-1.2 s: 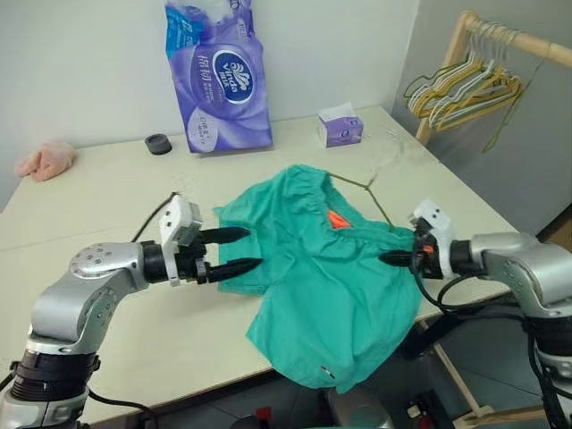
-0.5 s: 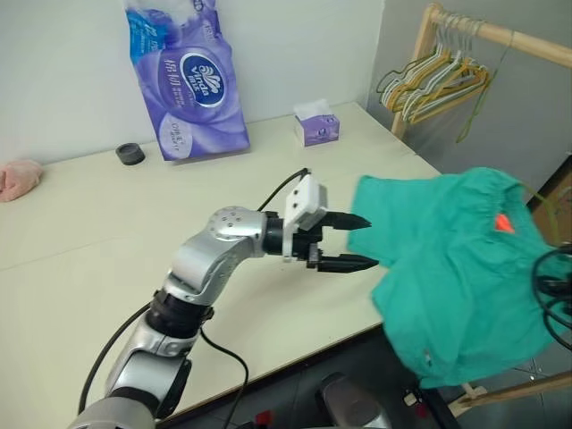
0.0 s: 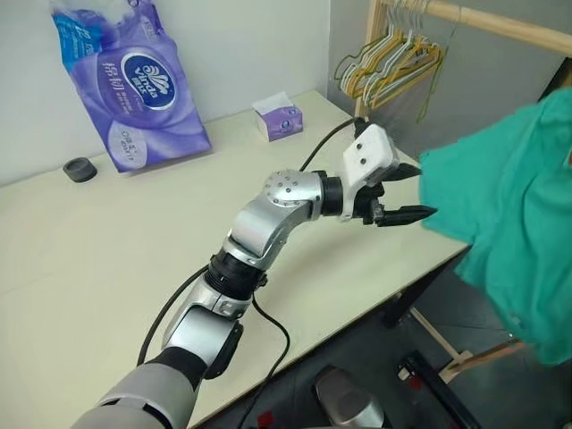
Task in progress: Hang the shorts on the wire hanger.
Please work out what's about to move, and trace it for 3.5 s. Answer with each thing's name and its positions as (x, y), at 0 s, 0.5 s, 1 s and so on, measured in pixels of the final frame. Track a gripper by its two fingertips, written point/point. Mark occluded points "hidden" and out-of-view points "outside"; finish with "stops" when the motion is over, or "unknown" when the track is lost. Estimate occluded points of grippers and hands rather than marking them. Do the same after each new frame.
green shorts: (525, 223) (549, 206) (548, 210) (545, 215) (542, 216) (545, 228) (547, 241) (545, 277)
left gripper: (423, 172)/(438, 210) (442, 155)/(460, 192) (455, 150)/(475, 188) (470, 144)/(489, 184) (484, 140)/(500, 181) (388, 159)/(414, 187) (293, 177)/(327, 193) (184, 214)/(223, 217)

